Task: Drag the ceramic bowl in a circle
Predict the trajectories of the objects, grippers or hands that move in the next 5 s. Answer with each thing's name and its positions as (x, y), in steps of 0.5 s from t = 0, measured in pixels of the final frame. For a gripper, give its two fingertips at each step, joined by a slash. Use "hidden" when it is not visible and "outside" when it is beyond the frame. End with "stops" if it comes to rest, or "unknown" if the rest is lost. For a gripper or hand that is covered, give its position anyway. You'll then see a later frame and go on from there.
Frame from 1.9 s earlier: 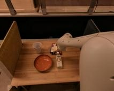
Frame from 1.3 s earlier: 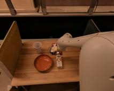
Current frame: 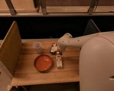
red-brown ceramic bowl: (43, 63) (43, 63) (43, 63) (43, 63) (43, 63) (43, 63) (43, 63) (43, 63) (43, 63) (41, 63) (39, 63)
robot's right gripper: (65, 52)/(54, 52) (62, 51)/(51, 54) (58, 52)/(48, 57) (56, 52)/(46, 58) (52, 56)/(42, 61) (52, 57)/(42, 62) (51, 58)/(44, 61) (51, 59)/(44, 63) (52, 59)/(43, 64) (50, 60)/(44, 63) (46, 60)/(46, 61)

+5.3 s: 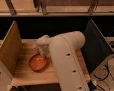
red-brown ceramic bowl: (38, 62) (36, 61) (34, 59) (37, 62) (41, 63) (43, 59) (39, 58) (39, 62) (40, 63) (43, 59) (44, 59)
robot's right gripper: (45, 59)/(44, 59) (46, 55)/(46, 55) (41, 56)/(40, 56) (42, 60)/(41, 60) (50, 62)/(50, 62) (51, 56)/(51, 56) (45, 55)/(44, 56) (43, 60)/(43, 60) (50, 61)/(50, 62) (53, 56)/(52, 57) (50, 54)/(44, 58)

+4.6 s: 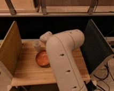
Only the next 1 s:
robot's right gripper: (52, 55)/(50, 56) (52, 54)/(44, 58) (55, 55)/(46, 60)

